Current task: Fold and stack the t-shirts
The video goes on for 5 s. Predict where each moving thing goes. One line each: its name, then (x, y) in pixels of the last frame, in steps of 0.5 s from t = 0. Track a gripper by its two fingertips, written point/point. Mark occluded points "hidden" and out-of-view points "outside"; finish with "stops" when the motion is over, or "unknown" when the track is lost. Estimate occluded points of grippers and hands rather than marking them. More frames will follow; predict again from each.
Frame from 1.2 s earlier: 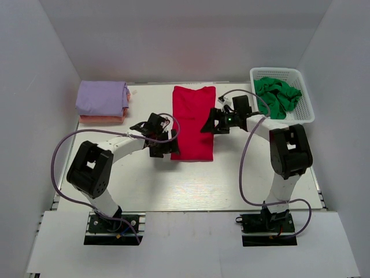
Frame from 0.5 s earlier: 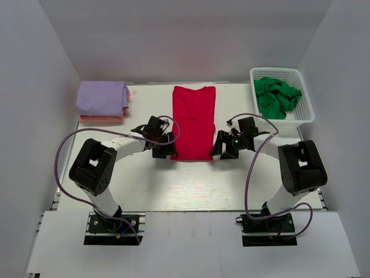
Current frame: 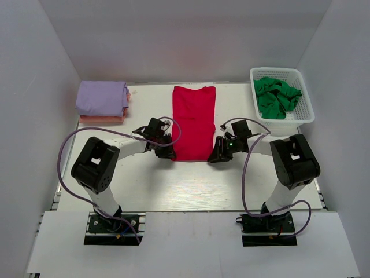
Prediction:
red t-shirt: (193, 124) (193, 125) (191, 133) (190, 129) (190, 124) (190, 119) (190, 118) (190, 119) (190, 119) (184, 116) (176, 111)
robot's left gripper: (173, 157)/(176, 157) (174, 159)/(174, 159) (174, 163)/(174, 163) (175, 129)/(175, 129) (168, 114)/(168, 114) (162, 105)/(176, 96) (160, 114)/(175, 108) (168, 120)/(180, 116) (172, 120)/(178, 118) (176, 120)/(176, 120) (167, 103)/(167, 103)
robot's right gripper: (208, 160)/(210, 161) (210, 160)/(210, 160) (213, 161)/(213, 161) (208, 128)/(208, 128) (207, 111)/(207, 111) (203, 87)/(209, 93) (202, 96)/(214, 98) (201, 118)/(213, 121) (193, 120)/(204, 123) (197, 119)/(209, 122) (211, 114)/(226, 118)

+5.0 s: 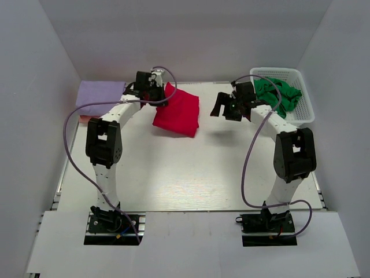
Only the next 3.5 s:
red t-shirt: (177, 112) (138, 88) (118, 83) (105, 86) (103, 93) stops
robot's left gripper: (167, 103)/(167, 103) (136, 77)/(136, 77) (107, 73)/(107, 73) (92, 78)/(92, 78) (76, 79)/(93, 79) (78, 79)/(94, 75) (82, 87)/(101, 80) (142, 127)/(158, 124)
robot's right gripper: (211, 114)/(226, 118) (213, 120)/(228, 123) (213, 122)/(227, 125) (211, 118)/(225, 122) (209, 120)/(223, 124) (210, 122)/(224, 126) (219, 130)/(234, 133) (225, 137)/(241, 140)

